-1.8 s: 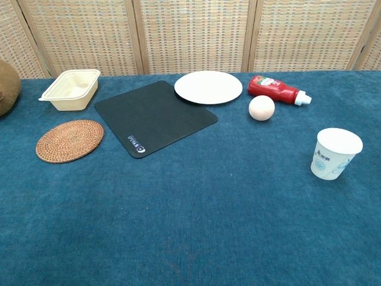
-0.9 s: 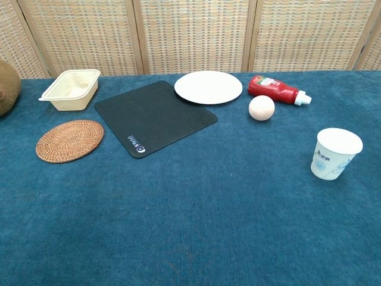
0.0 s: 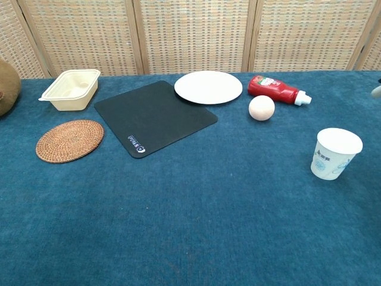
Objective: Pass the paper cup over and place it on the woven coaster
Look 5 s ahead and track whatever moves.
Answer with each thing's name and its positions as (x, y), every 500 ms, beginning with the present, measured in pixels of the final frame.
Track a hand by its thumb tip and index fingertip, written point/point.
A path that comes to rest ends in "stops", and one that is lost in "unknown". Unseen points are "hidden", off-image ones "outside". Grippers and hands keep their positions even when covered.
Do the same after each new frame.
white paper cup: (335, 154) (335, 154) (335, 154) (336, 154) (333, 154) (298, 130) (232, 125) (187, 135) (173, 146) (171, 149) (171, 149)
right robot hand: (380, 150)/(373, 95) (367, 161)/(338, 110) (354, 167)/(320, 122) (346, 167)/(321, 131) (339, 165)/(322, 134) (304, 141)/(287, 109) (238, 137)/(221, 105) (193, 146)/(177, 116) (181, 157)/(161, 124) (204, 153)/(177, 105) (299, 143)/(270, 75)

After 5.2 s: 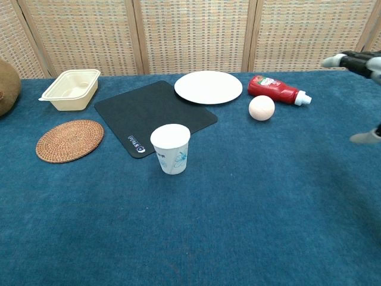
white paper cup: (171, 149) (171, 149) (171, 149) (171, 149) (171, 149) (171, 149) (171, 149) (167, 154) (148, 129) (72, 105) (35, 112)
left robot hand: outside outside (3, 125)/(51, 50) (47, 126)/(100, 68) (103, 137)/(153, 86) (131, 151)/(177, 105) (149, 163)/(191, 123) (158, 163)/(183, 139) (142, 135)/(163, 113) (66, 109)/(84, 87) (29, 117)/(44, 94)

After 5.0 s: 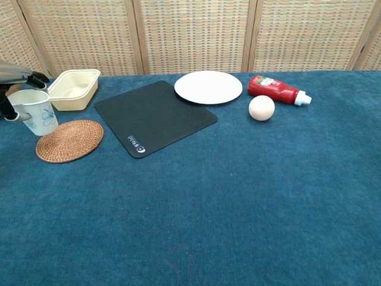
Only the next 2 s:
white paper cup: (35, 112) (49, 119) (61, 124) stops
left robot hand: (29, 117)/(44, 94) (41, 125)/(60, 101) (48, 129)/(74, 98) (36, 116)/(65, 77) outside

